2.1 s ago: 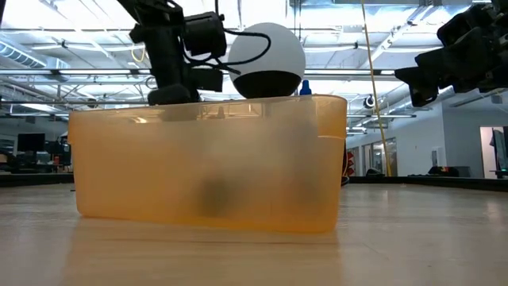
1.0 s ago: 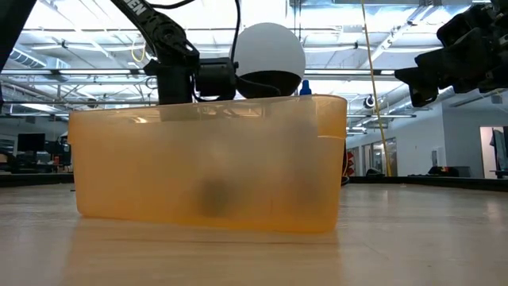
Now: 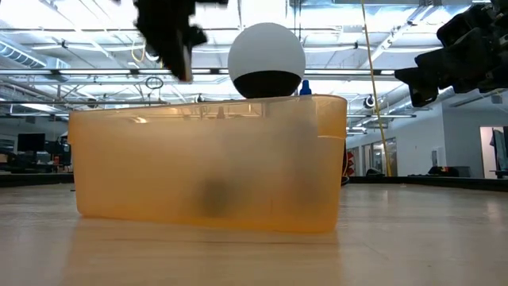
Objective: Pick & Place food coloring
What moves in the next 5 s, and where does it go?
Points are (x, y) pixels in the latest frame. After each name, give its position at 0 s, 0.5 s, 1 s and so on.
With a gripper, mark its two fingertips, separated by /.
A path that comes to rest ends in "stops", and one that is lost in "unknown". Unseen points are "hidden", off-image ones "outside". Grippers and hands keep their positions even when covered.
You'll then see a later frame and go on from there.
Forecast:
dark food coloring bottle: hidden hidden hidden hidden hidden hidden hidden hidden hidden (221, 79) (246, 48)
robot's left gripper: (188, 85)/(184, 84) (176, 145)/(169, 146) (171, 195)/(161, 199) (194, 125)/(160, 121) (213, 64)/(208, 65) (223, 113)/(220, 114) (225, 135)/(221, 139) (221, 155)/(217, 159) (221, 155)/(219, 158) (225, 76)/(223, 76) (252, 41)/(245, 41)

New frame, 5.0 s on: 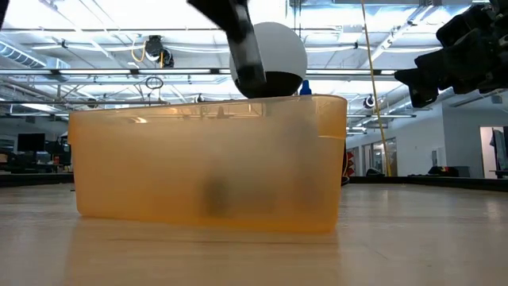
dark food coloring bottle: (246, 48) (260, 102) hidden hidden hidden hidden hidden hidden hidden hidden hidden
robot's left gripper: (252, 41)/(245, 41) (263, 126)/(256, 128) (273, 149)/(268, 150) (269, 144)/(263, 146) outside (158, 31)/(142, 9) (142, 68)/(130, 51) (135, 85)/(129, 69) (137, 90)/(129, 76) stops

